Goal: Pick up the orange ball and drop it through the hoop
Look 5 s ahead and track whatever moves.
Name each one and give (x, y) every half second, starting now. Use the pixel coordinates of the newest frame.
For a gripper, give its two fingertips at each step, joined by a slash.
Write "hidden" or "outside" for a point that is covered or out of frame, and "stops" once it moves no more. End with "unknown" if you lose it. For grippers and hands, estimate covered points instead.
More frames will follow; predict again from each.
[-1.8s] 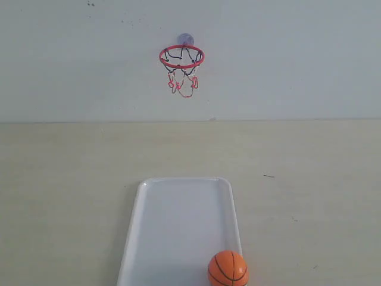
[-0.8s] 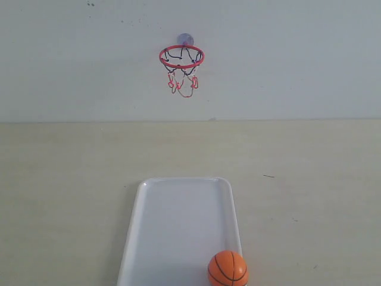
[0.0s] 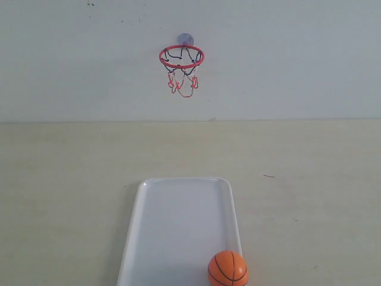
orange toy basketball: (228, 270) (228, 270) (228, 270) (228, 270) (228, 270) (228, 270) (230, 271) (226, 258) (198, 169) (245, 129) (235, 76)
robot's right gripper: outside outside (341, 136)/(341, 136) (260, 208)/(261, 208) (205, 260)/(255, 240) (194, 274)/(246, 259) (198, 275)/(245, 263) (213, 263)/(243, 255) (185, 170)/(213, 159) (231, 131)/(257, 121) (229, 73)/(247, 71)

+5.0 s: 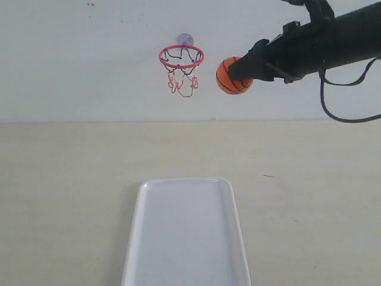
orange toy basketball: (235, 76) (230, 70) (214, 50) (199, 34) (183, 37) (163, 67) (142, 97) (130, 114) hidden hidden hidden
robot's right gripper: (229, 73)/(247, 71) (226, 70)/(242, 67) (219, 45)/(236, 39) (197, 32)/(213, 27) (179, 33)/(196, 29) (181, 40)/(199, 37) (184, 41)/(210, 37) (200, 39)/(200, 39) (216, 45)/(216, 45) (270, 61)/(270, 61) (283, 22)/(283, 22)

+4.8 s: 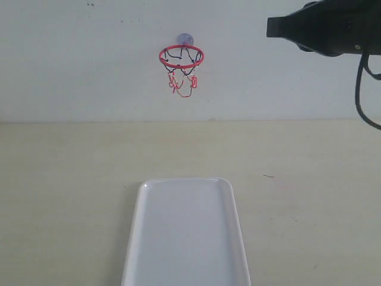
robot's right gripper: (283, 24)/(283, 24) (285, 19)/(285, 19) outside outside outside outside outside outside stops

